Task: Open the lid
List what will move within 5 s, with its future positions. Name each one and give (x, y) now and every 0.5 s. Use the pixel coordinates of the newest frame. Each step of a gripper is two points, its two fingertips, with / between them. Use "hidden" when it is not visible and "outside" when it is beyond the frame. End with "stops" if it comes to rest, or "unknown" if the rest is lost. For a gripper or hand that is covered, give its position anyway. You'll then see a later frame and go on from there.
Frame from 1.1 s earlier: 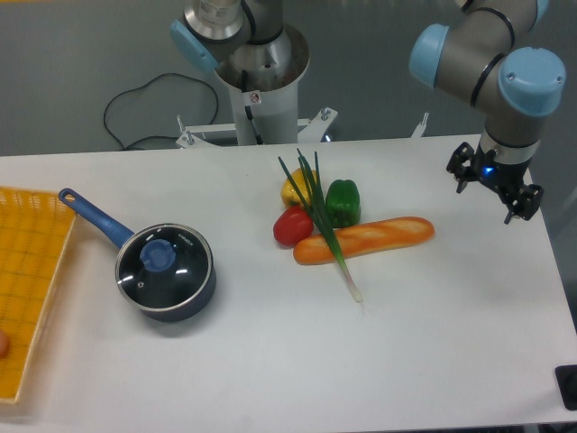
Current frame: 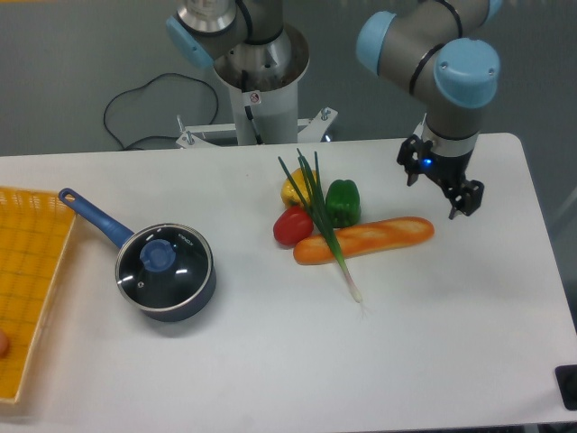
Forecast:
gripper: (453, 214)/(413, 184) (435, 202)/(396, 173) (403, 203)/(364, 175) (363, 215)/(323, 188) (321, 226)/(282, 199) (284, 237)/(249, 208) (262, 249)/(228, 217) (216, 240)/(188, 205) (203, 251)/(175, 216) (196, 262)/(167, 228) (191, 261)/(162, 228)

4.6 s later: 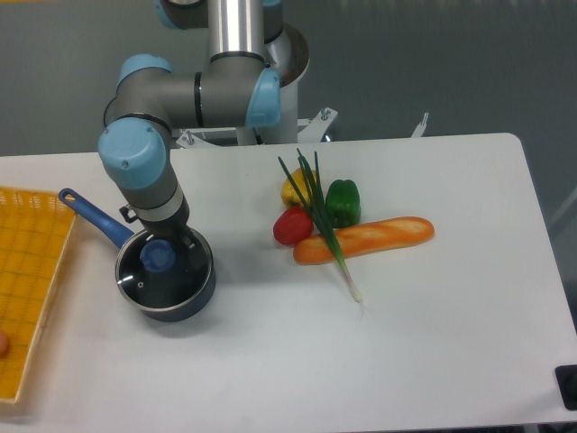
glass pot lid with blue knob: (164, 267) (164, 267) (164, 267) (164, 267) (164, 267) (164, 266) (164, 266) (163, 264) (164, 265) (177, 267) (200, 272)
gripper: (197, 262)/(167, 228) (191, 261)/(162, 228) (184, 265)/(155, 232) (177, 269)/(147, 236) (173, 269)/(143, 236) (173, 271)/(142, 239) (170, 271)/(144, 243) (167, 268)/(149, 247) (165, 266)/(151, 251) (180, 266)/(165, 252) (205, 273)/(189, 258)

